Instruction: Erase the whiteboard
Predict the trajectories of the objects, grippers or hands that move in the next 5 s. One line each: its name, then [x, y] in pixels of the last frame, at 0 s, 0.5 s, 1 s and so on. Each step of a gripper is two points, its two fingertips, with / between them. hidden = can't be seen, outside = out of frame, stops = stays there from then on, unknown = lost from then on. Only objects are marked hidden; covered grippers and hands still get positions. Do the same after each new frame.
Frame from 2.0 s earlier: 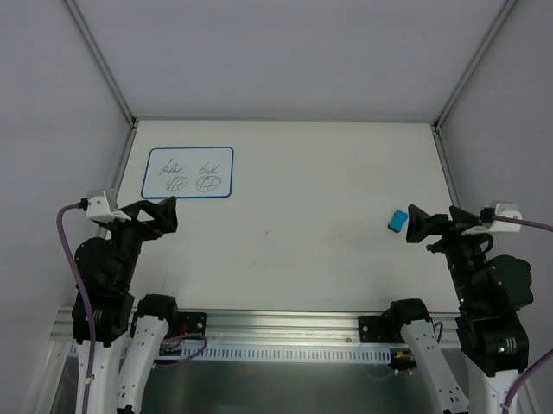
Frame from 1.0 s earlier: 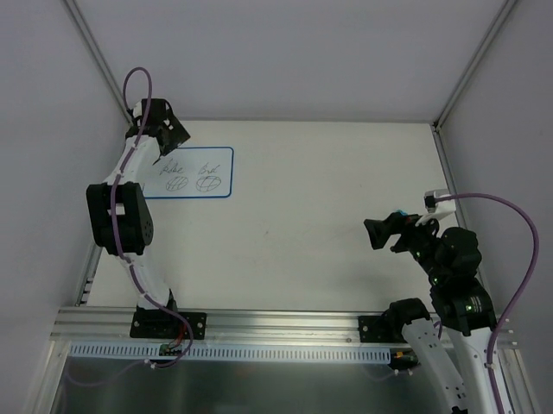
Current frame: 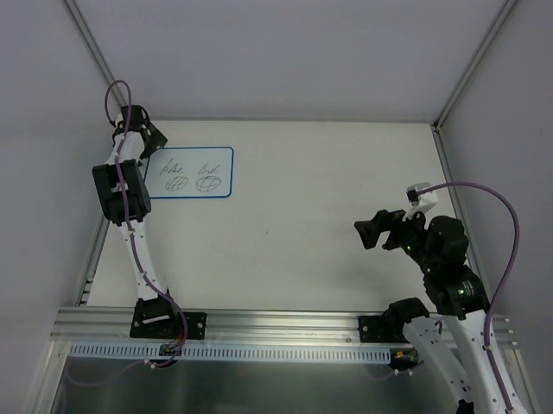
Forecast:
blue-framed whiteboard: [188, 173] [194, 172] [220, 179] [251, 189] [257, 191] [257, 191] [257, 191] [264, 196] [281, 212] [294, 225] [296, 234]
robot's left gripper: [143, 162]/[162, 145] [154, 159]/[168, 146] [174, 172]/[189, 162] [208, 193]/[226, 184] [208, 144]/[231, 139] [222, 154]/[242, 150] [233, 162]/[248, 159] [242, 170]/[250, 168] [254, 191]/[258, 191] [263, 214]/[264, 214] [264, 229]/[264, 229]
robot's right gripper: [356, 222]/[385, 216] [357, 222]/[386, 216] [359, 223]/[388, 216] [362, 224]/[391, 216] [361, 225]/[390, 217] [357, 226]/[386, 218] [356, 227]/[384, 218] [355, 228]/[383, 218] [355, 228]/[383, 218] [356, 220]/[386, 218] [383, 209]/[411, 223]

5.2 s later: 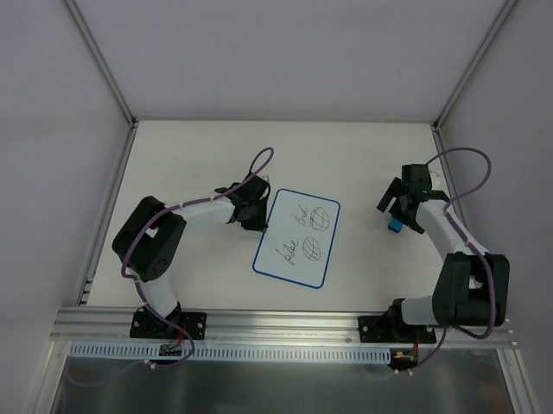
small blue eraser: [397, 221] [397, 221] [396, 220] [352, 205] [318, 202] [299, 207] [306, 211] [316, 208] [302, 208] [300, 207] [323, 216]
robot's right gripper: [386, 210]/[412, 225] [390, 213]/[409, 225] [397, 219]/[401, 221] [351, 204]/[353, 205] [309, 199]/[311, 199] [299, 206]/[301, 206] [296, 212]/[298, 212] [334, 206]/[336, 206] [297, 205]/[299, 205] [306, 208]/[308, 207] [321, 215]/[323, 215]

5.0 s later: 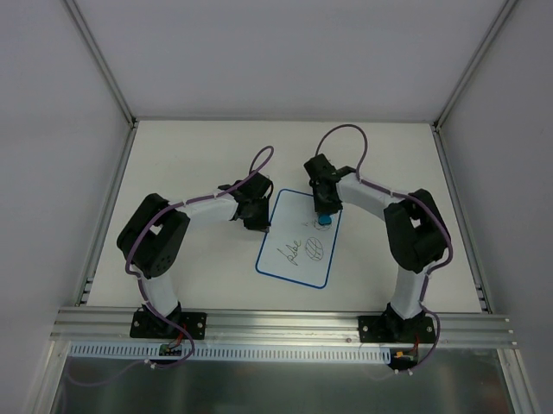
small blue eraser: [323, 216] [294, 224] [319, 219] [321, 224] [316, 230] [330, 226] [306, 247] [310, 253] [318, 258] [309, 258] [301, 251]
robot's right gripper: [323, 214]/[326, 214] [294, 223]/[297, 222] [329, 215]/[332, 215] [315, 226]/[318, 226] [321, 226]/[324, 226] [334, 222]/[337, 222] [302, 250]/[304, 249] [326, 243]/[328, 243] [317, 257]/[320, 256] [304, 261]/[307, 261] [315, 244]/[317, 243]

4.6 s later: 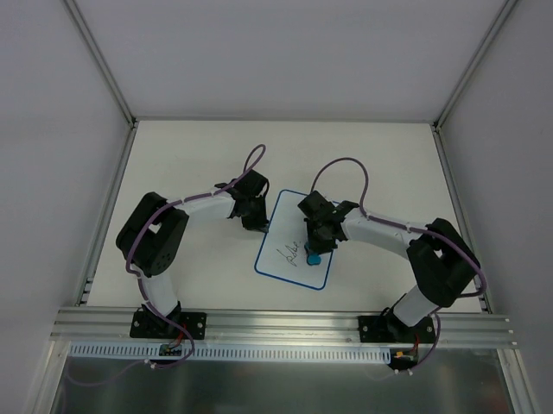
small blue eraser: [313, 254] [298, 250] [293, 247] [306, 246] [288, 250] [279, 250] [276, 251] [298, 260] [288, 259] [280, 258] [278, 256]
robot's right gripper: [313, 253]/[315, 253] [307, 242]/[309, 242] [287, 247]/[290, 246] [311, 242]/[314, 243] [284, 249]/[287, 248] [278, 248]/[280, 248] [278, 248]/[280, 248] [303, 259]/[306, 259] [308, 261]/[310, 261] [279, 256]/[281, 255] [277, 254]/[280, 253]

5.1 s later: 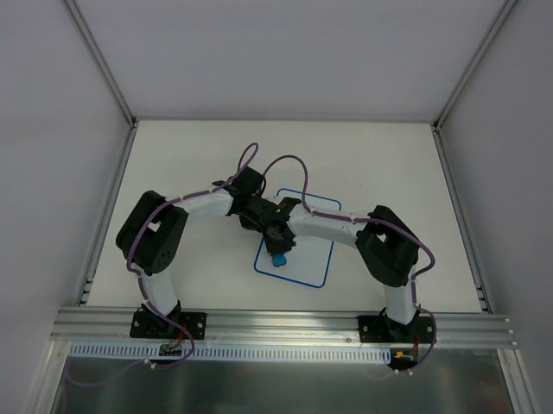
small blue eraser: [277, 256] [294, 248] [283, 251] [278, 252] [321, 239] [372, 229] [401, 227] stops
robot's left gripper: [265, 229]/[266, 229] [265, 229]/[266, 229] [265, 229]/[266, 229] [265, 229]/[266, 229] [265, 229]/[265, 229] [261, 227]/[261, 227] [258, 224]/[261, 223] [236, 208]/[264, 204] [189, 182]/[223, 179] [103, 185]/[142, 181] [93, 194]/[133, 191]
robot's right gripper: [277, 253]/[280, 253] [295, 246]/[297, 246] [286, 245]/[289, 244] [278, 250]/[280, 249] [324, 239]/[327, 239] [379, 219]/[381, 221] [401, 224]/[407, 229] [405, 208]/[430, 226] [447, 176]/[481, 197] [458, 196]/[505, 208] [469, 213]/[520, 224]

